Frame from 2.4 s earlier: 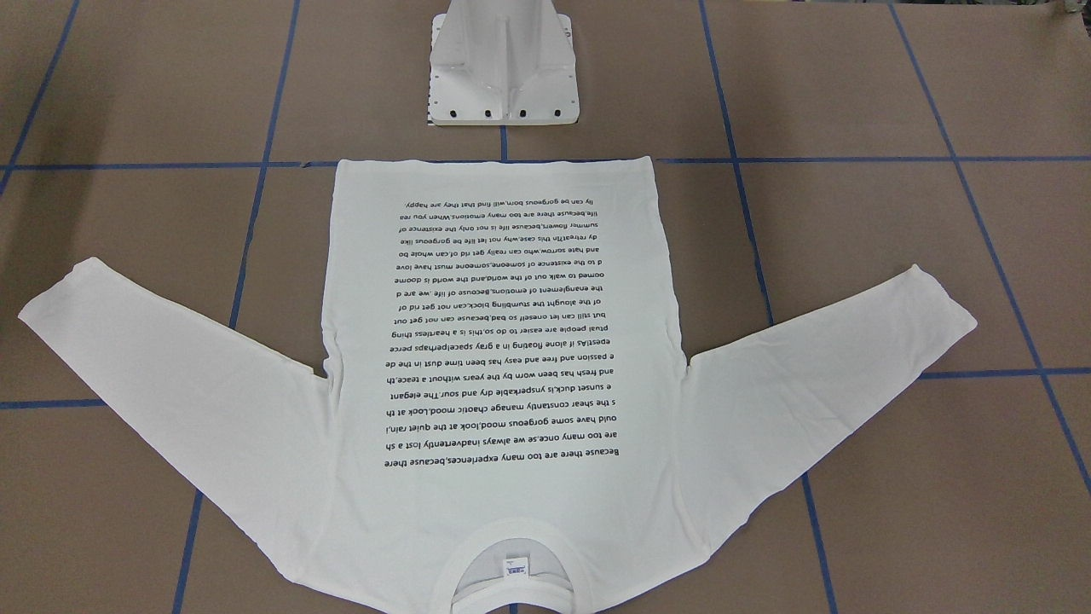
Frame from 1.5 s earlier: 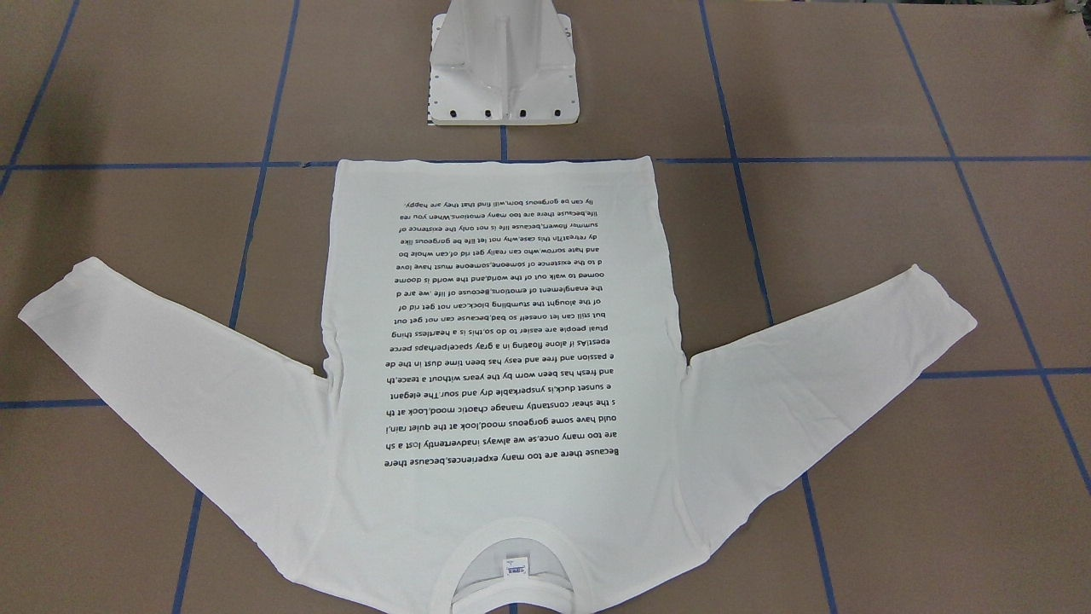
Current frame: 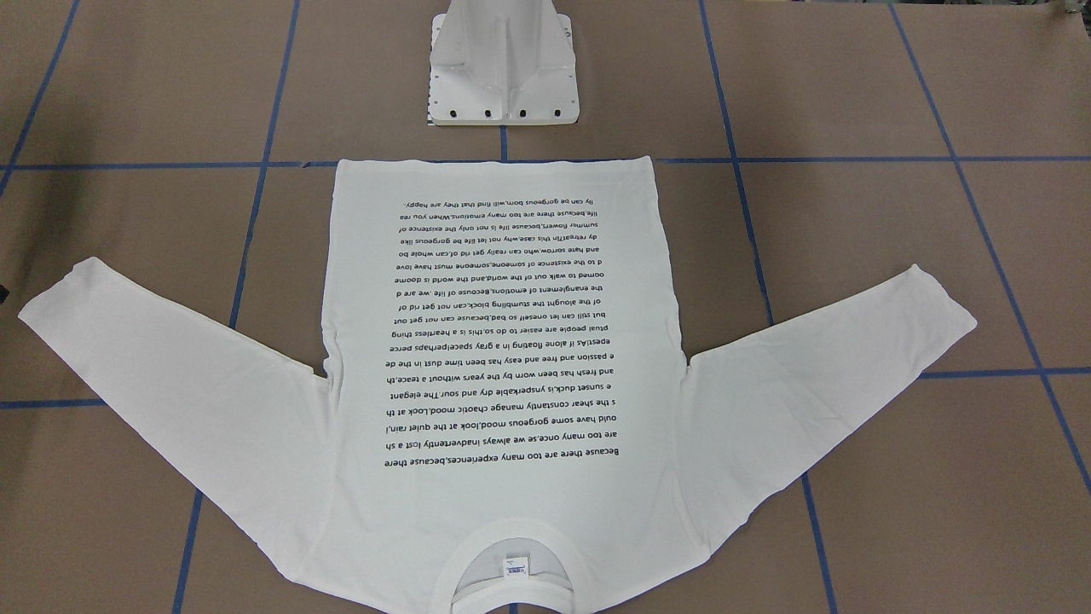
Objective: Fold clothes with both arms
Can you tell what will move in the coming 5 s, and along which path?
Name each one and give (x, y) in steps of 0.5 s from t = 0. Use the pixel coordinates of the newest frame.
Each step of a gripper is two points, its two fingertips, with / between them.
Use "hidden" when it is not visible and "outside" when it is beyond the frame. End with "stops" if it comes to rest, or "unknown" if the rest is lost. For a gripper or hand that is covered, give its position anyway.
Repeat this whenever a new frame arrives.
white long-sleeve printed shirt: (501, 396) (501, 396) (501, 396) (501, 396) (501, 396) (501, 396) (504, 396) (520, 397) (537, 398) (552, 399) (554, 399)
robot's right gripper: outside (42, 309)/outside (53, 307)/(2, 315) (55, 307)/(14, 314) (44, 310)/(36, 312) (28, 310)/(27, 311) (60, 320)/(58, 320) (202, 312)/(200, 312) (421, 314)/(419, 314) (602, 340)/(600, 340) (673, 343)/(651, 342)

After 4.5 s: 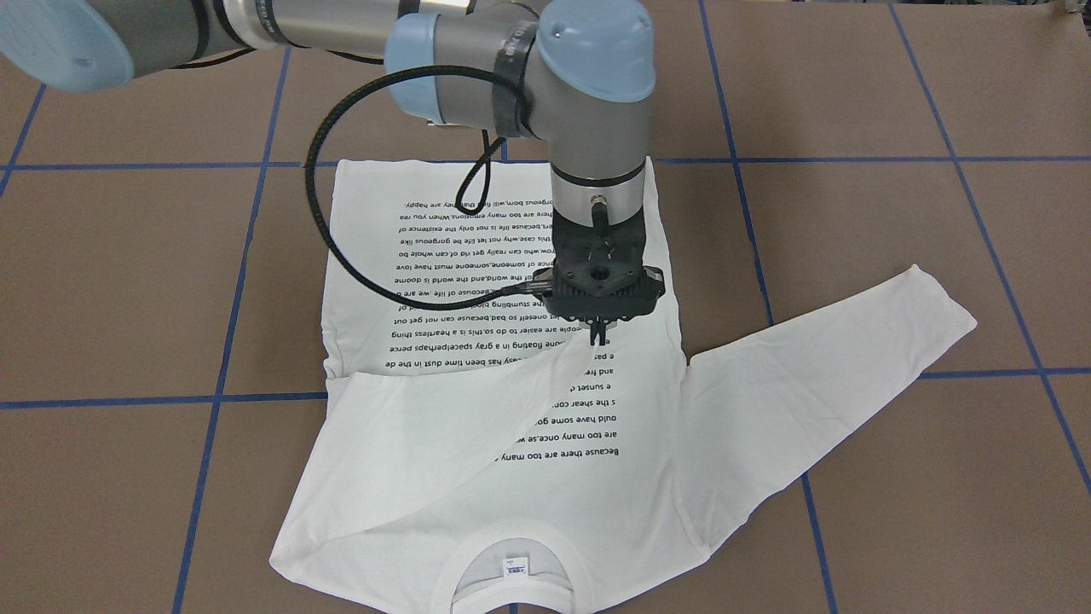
robot's left gripper: outside outside outside outside outside/(1065, 204) (1064, 272)/(1000, 239) (992, 283)/(935, 252) (965, 288)/(912, 259) (954, 290)/(904, 262) (942, 288)/(897, 262) (920, 283)/(906, 275)
robot's right gripper: (596, 340)/(594, 340) (667, 342)/(649, 341) (710, 352)/(634, 344) (590, 417)/(502, 409) (359, 437)/(265, 447) (114, 375)/(17, 402) (38, 334)/outside stops

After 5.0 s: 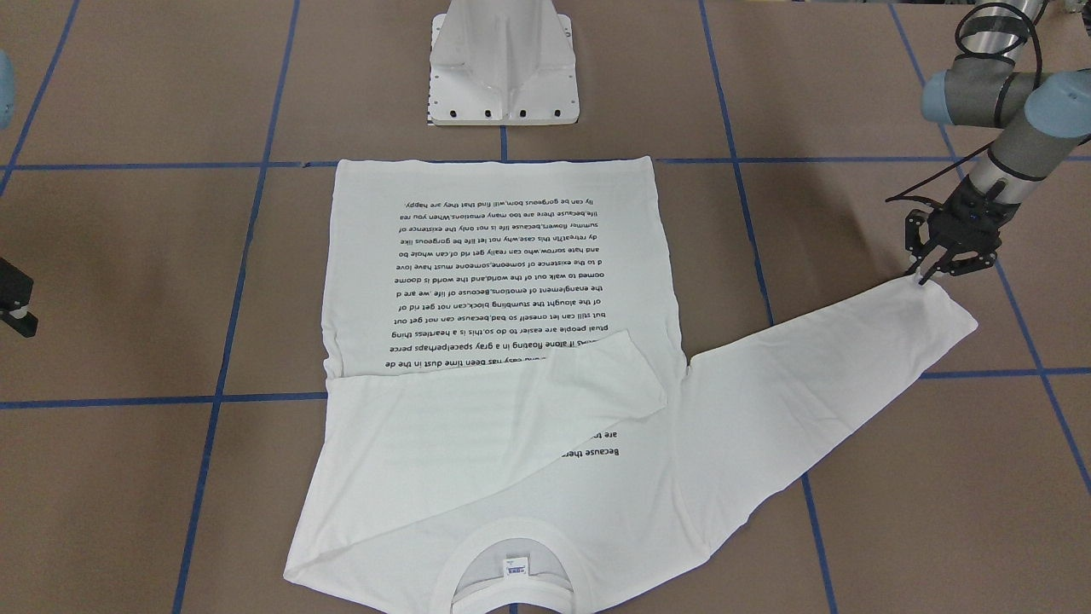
white long-sleeve printed shirt: (556, 399) (554, 401) (553, 404) (539, 402) (521, 398) (507, 396) stops
robot's left gripper: (919, 283)/(907, 275) (919, 285)/(918, 284) (943, 360)/(942, 359) (810, 398)/(809, 397) (571, 377)/(569, 376) (460, 346)/(459, 345) (403, 316)/(401, 314) (438, 321)/(398, 289) (552, 359)/(498, 317) (682, 375)/(626, 328) (730, 376)/(672, 330)
robot's right gripper: (30, 331)/outside (31, 330)/outside (28, 331)/outside (20, 332)/outside (14, 334)/outside (11, 335)/outside (10, 335)/outside (35, 331)/outside (191, 326)/(104, 346) (360, 346)/(281, 357) (443, 356)/(374, 361)

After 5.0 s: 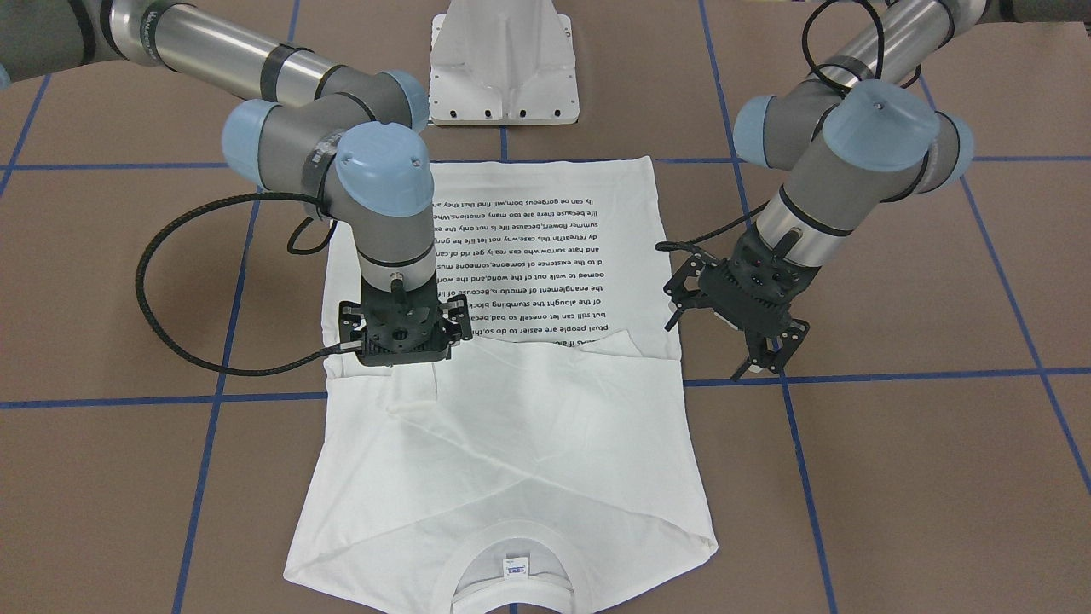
robot's left gripper: (731, 376)/(672, 330) (734, 376)/(674, 331) (735, 375)/(676, 331) (733, 374)/(674, 330) (728, 371)/(669, 326) (724, 320)/(662, 282) (677, 207)/(621, 182) (642, 156)/(595, 142) (645, 166)/(607, 157) (655, 172)/(620, 165) (656, 170)/(625, 165)
robot's right gripper: (444, 355)/(375, 361) (445, 346)/(382, 350) (432, 349)/(371, 352) (400, 352)/(338, 352) (315, 345)/(245, 350) (333, 280)/(259, 284) (360, 215)/(298, 219) (362, 174)/(305, 177) stops

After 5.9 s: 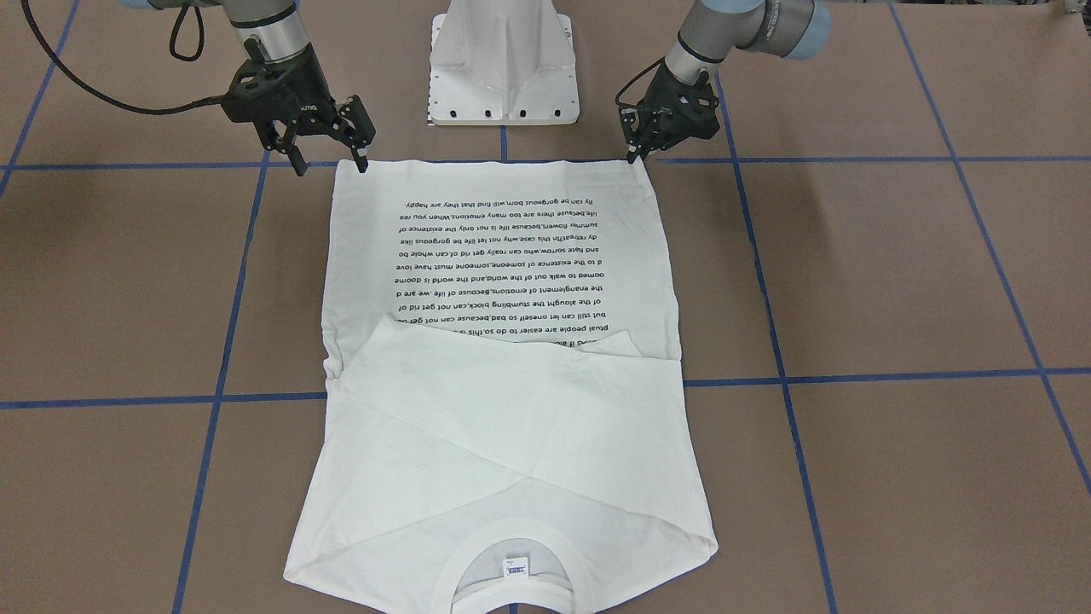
white long-sleeve printed shirt: (501, 394) (501, 392) (501, 388) (501, 387) (501, 387) (501, 387) (501, 387) (493, 327) (490, 298) (494, 315) (498, 332)
robot's left gripper: (637, 163)/(626, 161) (624, 152)/(623, 151) (612, 130)/(611, 129) (616, 133)/(615, 133) (618, 136)/(617, 135) (617, 136)/(616, 136) (617, 135)/(616, 135) (631, 91)/(630, 90) (641, 23)/(640, 23) (656, 94)/(655, 93) (678, 145)/(677, 145)
robot's right gripper: (362, 173)/(306, 175) (353, 169)/(298, 174) (351, 162)/(301, 165) (358, 169)/(326, 170) (355, 170)/(327, 171) (356, 166)/(335, 167) (346, 160)/(345, 160) (323, 85)/(322, 85) (292, 48)/(291, 48) (298, 95)/(296, 95) (305, 193)/(304, 193)

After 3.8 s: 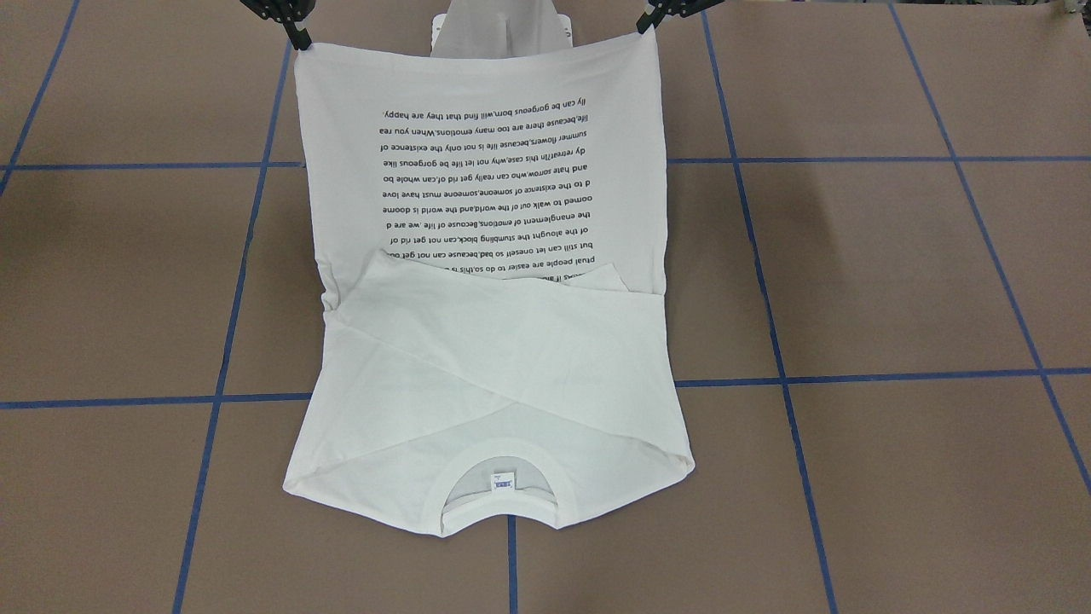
white long-sleeve printed shirt: (488, 290) (492, 307) (496, 324) (500, 341) (501, 354) (502, 367) (503, 379) stops
robot's left gripper: (642, 34)/(641, 33) (639, 55)/(638, 55) (678, 126)/(677, 126) (652, 187)/(651, 186) (686, 261)/(684, 260) (699, 364)/(698, 364) (703, 429)/(702, 429) (698, 429)/(696, 428) (714, 391)/(668, 378) (702, 318)/(646, 300) (689, 301)/(641, 286)
robot's right gripper: (304, 50)/(303, 50) (298, 63)/(297, 63) (295, 153)/(294, 153) (309, 202)/(307, 202) (297, 234)/(295, 234) (305, 348)/(303, 348) (309, 435)/(308, 435) (308, 446)/(300, 445) (330, 443)/(277, 436) (342, 437)/(270, 429) (345, 436)/(273, 427)

